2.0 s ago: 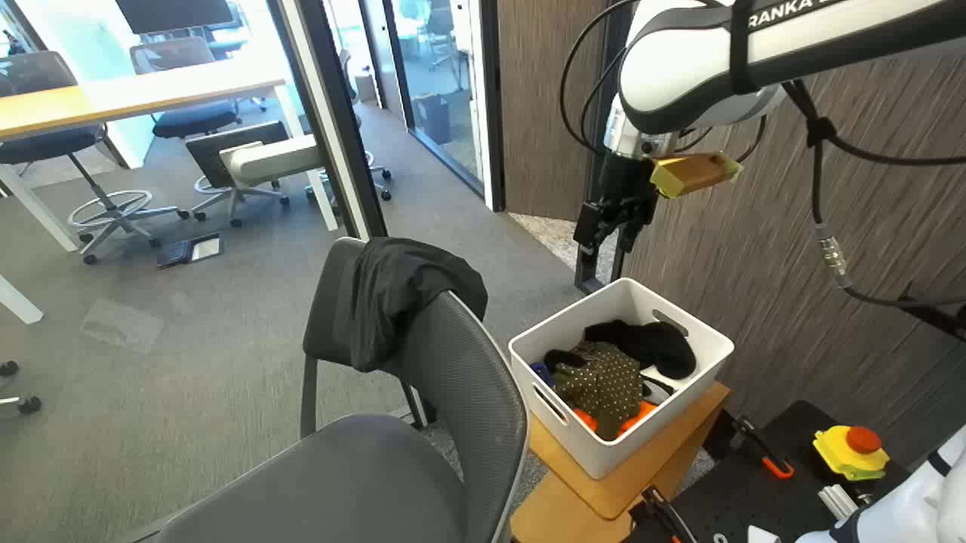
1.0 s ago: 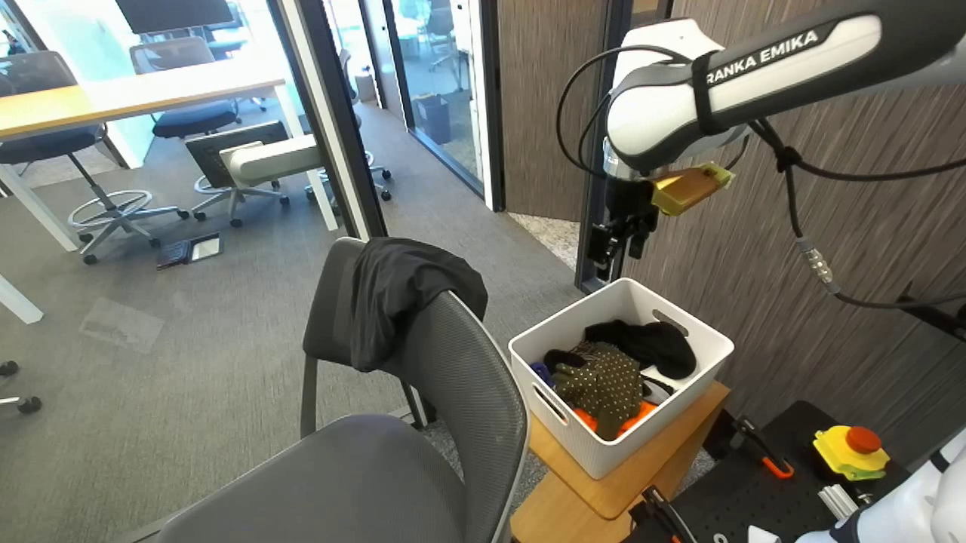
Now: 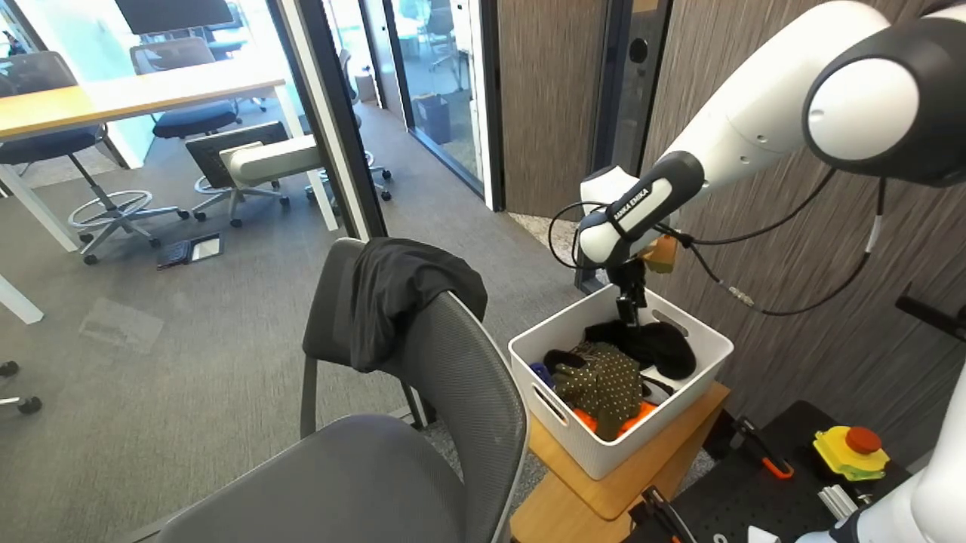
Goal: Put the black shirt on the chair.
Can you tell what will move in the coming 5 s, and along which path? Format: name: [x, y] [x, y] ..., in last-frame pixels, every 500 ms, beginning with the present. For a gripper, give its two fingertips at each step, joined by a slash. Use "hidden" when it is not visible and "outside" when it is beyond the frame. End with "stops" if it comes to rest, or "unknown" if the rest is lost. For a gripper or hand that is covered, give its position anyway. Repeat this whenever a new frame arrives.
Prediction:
black shirt: [646, 345] [646, 345] [646, 346] [646, 347] [645, 347] [644, 347] [635, 346] [619, 323] [598, 275] [575, 236] [546, 219]
gripper: [642, 307]/[637, 331] [635, 317]/[639, 341] [637, 336]/[643, 359] [634, 336]/[641, 359] [630, 336]/[636, 356] [632, 344]/[634, 351] [619, 349]/[620, 352] [607, 317]/[608, 319] [594, 268]/[595, 270] [569, 209]/[570, 212] [541, 199]/[543, 202]

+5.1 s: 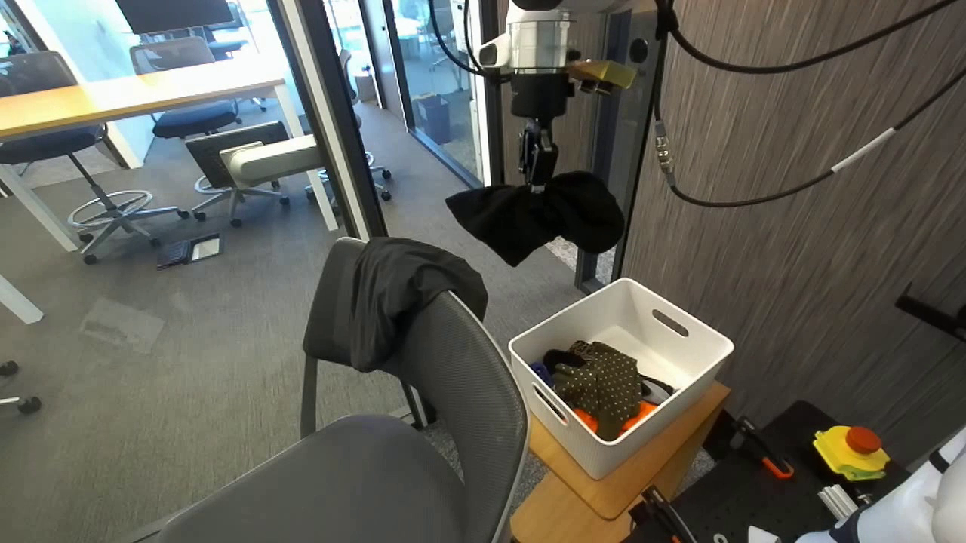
black shirt: [539, 214] [500, 244] [481, 243] [472, 247] [467, 264] [460, 279] [451, 291] [450, 299] [449, 331] [454, 347] [454, 347]
gripper: [533, 205]/[536, 208] [498, 234]/[501, 237] [478, 229]/[482, 234] [468, 232]/[473, 237] [464, 253]/[469, 258] [463, 262]/[468, 266] [453, 276]/[457, 279] [454, 282]/[459, 285] [456, 285]/[469, 293] [455, 263]/[478, 281] [514, 208]/[524, 232]

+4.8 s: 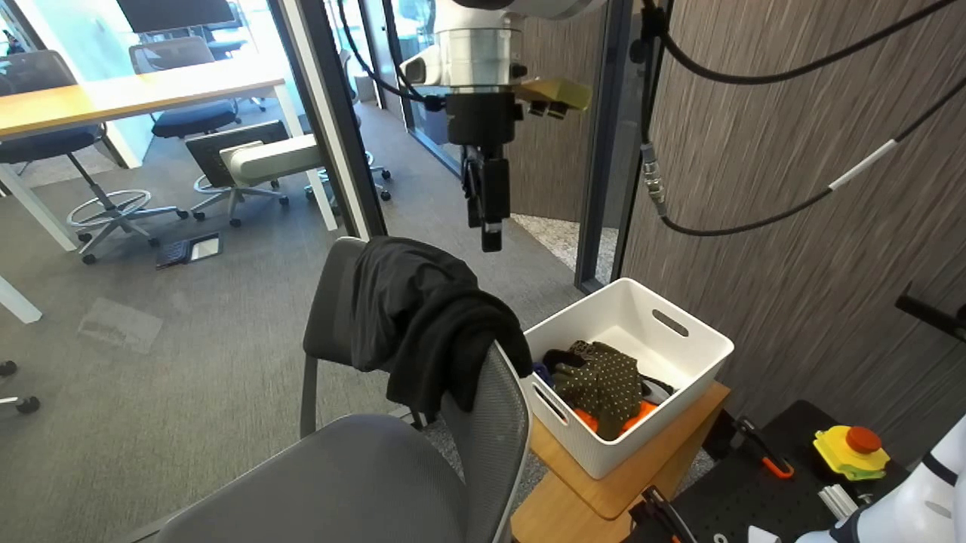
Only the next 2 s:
gripper: [479, 226]/[494, 249] [581, 210]/[584, 234] [667, 240]/[653, 263] [723, 259]/[691, 277] [743, 259]/[702, 272]

